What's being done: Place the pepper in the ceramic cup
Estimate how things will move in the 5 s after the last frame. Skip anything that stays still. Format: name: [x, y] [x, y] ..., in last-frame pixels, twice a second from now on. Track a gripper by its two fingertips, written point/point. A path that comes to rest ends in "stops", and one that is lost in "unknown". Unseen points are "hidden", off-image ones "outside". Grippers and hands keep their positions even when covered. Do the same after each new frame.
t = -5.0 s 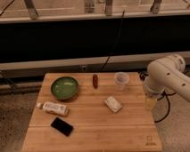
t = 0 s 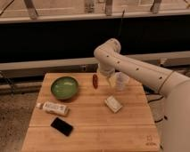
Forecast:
robot's right gripper: [112, 87]/[99, 74] [110, 89]/[97, 76] [110, 89]/[96, 78] [109, 89]/[95, 79] [109, 89]/[95, 79] [109, 88]/[94, 79] [108, 88]/[93, 80] [106, 89]/[91, 82] [106, 89]/[91, 83] [105, 90]/[91, 83] [101, 88]/[95, 85]

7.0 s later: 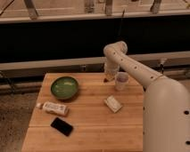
dark red pepper: [109, 78] [109, 78] [109, 78] [109, 78] [109, 78] [109, 78] [108, 77] [107, 76] [104, 73] [102, 69] [103, 65]
robot's right gripper: [110, 82]/[107, 80] [108, 82]/[95, 76] [110, 81]/[96, 74] [113, 83]/[101, 74] [114, 83]/[102, 74] [113, 84]/[102, 76] [110, 83]/[105, 79] [107, 80]/[106, 79] [104, 77]/[103, 77] [102, 73]/[101, 73] [103, 69]/[102, 68]

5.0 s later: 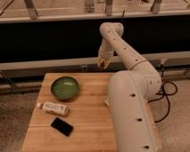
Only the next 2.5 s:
dark red pepper: [103, 65] [104, 66] [105, 67] [110, 68] [115, 71] [118, 72]
robot's right gripper: [103, 69]/[102, 68] [105, 71]/[103, 71] [107, 72]/[104, 71] [112, 72]/[110, 71] [117, 74]/[115, 73] [119, 76]/[117, 75]

